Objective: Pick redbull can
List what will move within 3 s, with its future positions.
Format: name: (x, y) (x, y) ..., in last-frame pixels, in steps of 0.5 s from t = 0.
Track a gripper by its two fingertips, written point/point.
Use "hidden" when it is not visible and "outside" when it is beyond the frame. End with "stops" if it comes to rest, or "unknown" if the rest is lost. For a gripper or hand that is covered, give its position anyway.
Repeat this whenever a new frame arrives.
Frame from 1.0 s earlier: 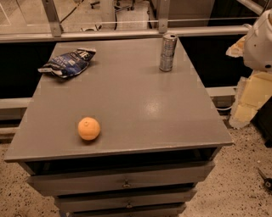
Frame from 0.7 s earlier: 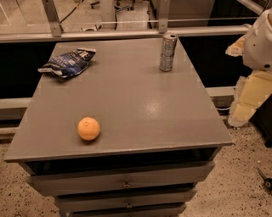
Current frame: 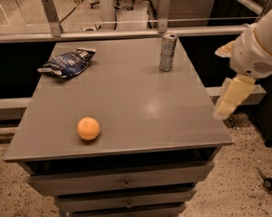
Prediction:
white robot gripper with yellow fingers: (218, 117)/(217, 53) (197, 100)/(203, 47) (180, 84)/(193, 39) (173, 73)/(190, 35) (169, 66)/(188, 34) (162, 66)/(181, 40) (156, 64)/(173, 47)

